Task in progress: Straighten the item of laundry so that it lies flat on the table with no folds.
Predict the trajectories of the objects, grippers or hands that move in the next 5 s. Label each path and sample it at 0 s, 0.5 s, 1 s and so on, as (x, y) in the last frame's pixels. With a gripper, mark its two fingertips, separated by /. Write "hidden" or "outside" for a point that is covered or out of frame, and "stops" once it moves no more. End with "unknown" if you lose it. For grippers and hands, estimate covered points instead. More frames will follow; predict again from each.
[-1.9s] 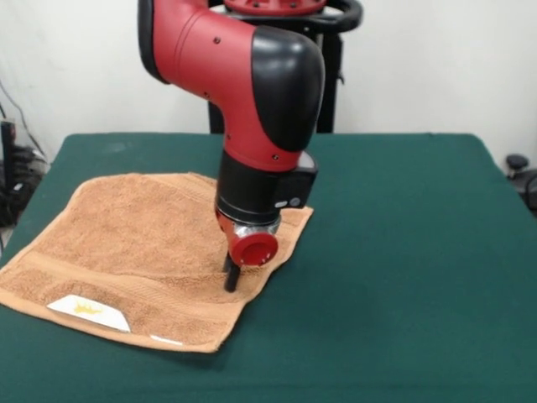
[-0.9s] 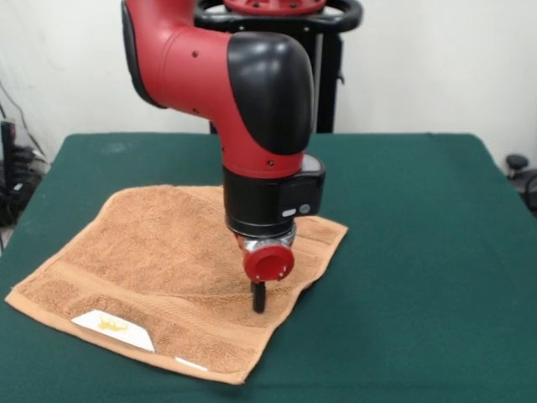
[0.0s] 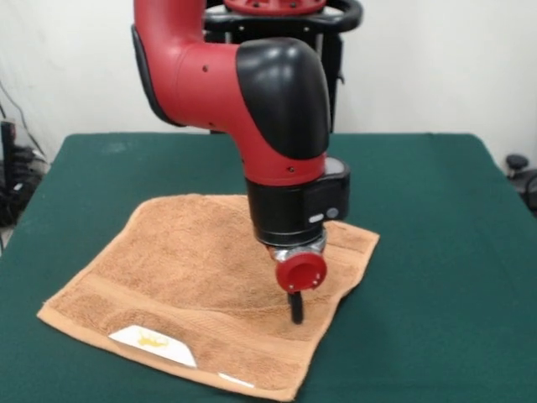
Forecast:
orange towel: (214, 287) (248, 293) (268, 292) (276, 290) (282, 288) stops
gripper: (294, 319)/(294, 319) (340, 318)/(340, 318) (361, 310)/(361, 310) (370, 307)/(369, 306) (399, 306)/(384, 287) (383, 282)/(365, 264) (280, 238)/(266, 218) (185, 230)/(178, 210) (127, 262)/(126, 243) (128, 262)/(128, 243) (136, 262)/(135, 243)

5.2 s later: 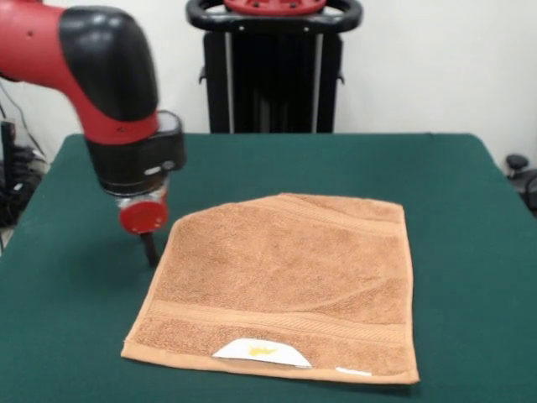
orange towel: (284, 288) (300, 287) (302, 287) (300, 285) (288, 285) (288, 285) (288, 285) (288, 286) (291, 287) (291, 288) (287, 281)
gripper: (152, 263)/(149, 244) (217, 254)/(206, 236) (217, 247)/(204, 228) (217, 232)/(203, 213) (206, 217)/(192, 198) (192, 220)/(182, 201) (204, 228)/(197, 209) (237, 223)/(229, 204) (257, 230)/(247, 212) (253, 233)/(251, 230) (251, 226)/(251, 226)

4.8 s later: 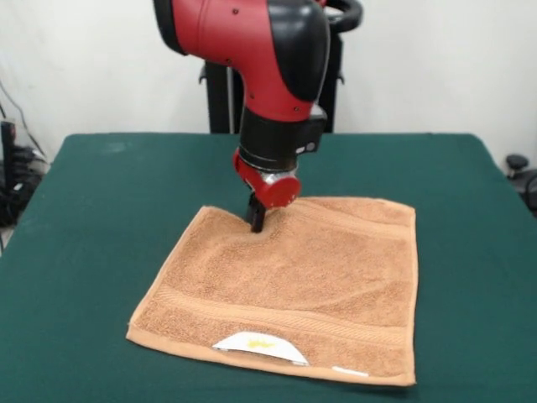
orange towel: (290, 288) (281, 271) (264, 245) stops
gripper: (252, 232)/(252, 232) (248, 185)/(248, 185) (237, 108)/(237, 108) (205, 141)/(205, 141) (177, 195)/(176, 193) (194, 216)/(193, 195) (214, 199)/(213, 178) (210, 231)/(208, 213) (251, 269)/(246, 250) (311, 283)/(302, 265) (333, 309)/(319, 289)

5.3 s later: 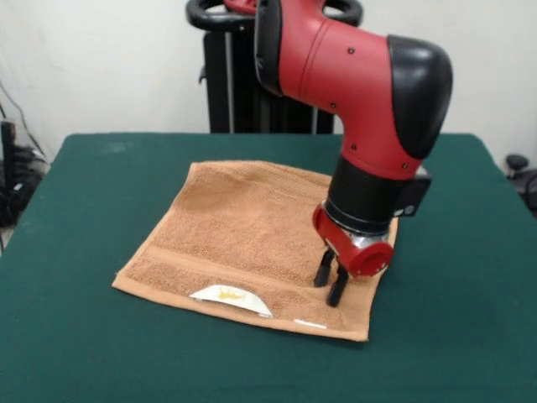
orange towel: (264, 247) (264, 249) (268, 255) (283, 272) (301, 289) (332, 301) (341, 302) (341, 302) (326, 301) (338, 302) (338, 302)
gripper: (328, 307)/(319, 292) (320, 301)/(320, 301) (321, 307)/(321, 307) (327, 331)/(327, 331) (354, 350)/(354, 350) (397, 361)/(397, 361) (447, 362)/(430, 340) (488, 314)/(461, 292) (425, 308)/(403, 285) (384, 288)/(365, 265) (326, 255)/(314, 233)

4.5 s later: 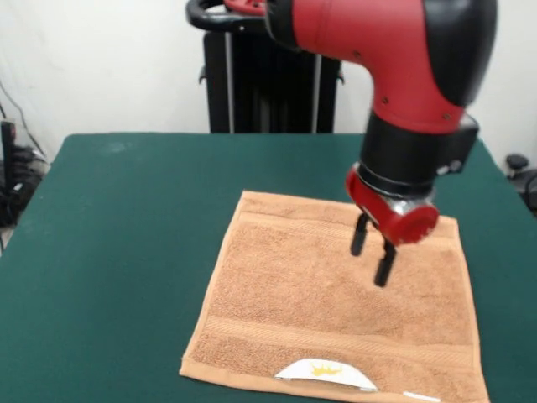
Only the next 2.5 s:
gripper: (378, 284)/(360, 261) (319, 252)/(308, 230) (299, 239)/(287, 218) (234, 209)/(224, 188) (144, 185)/(141, 165) (143, 187)/(139, 167)

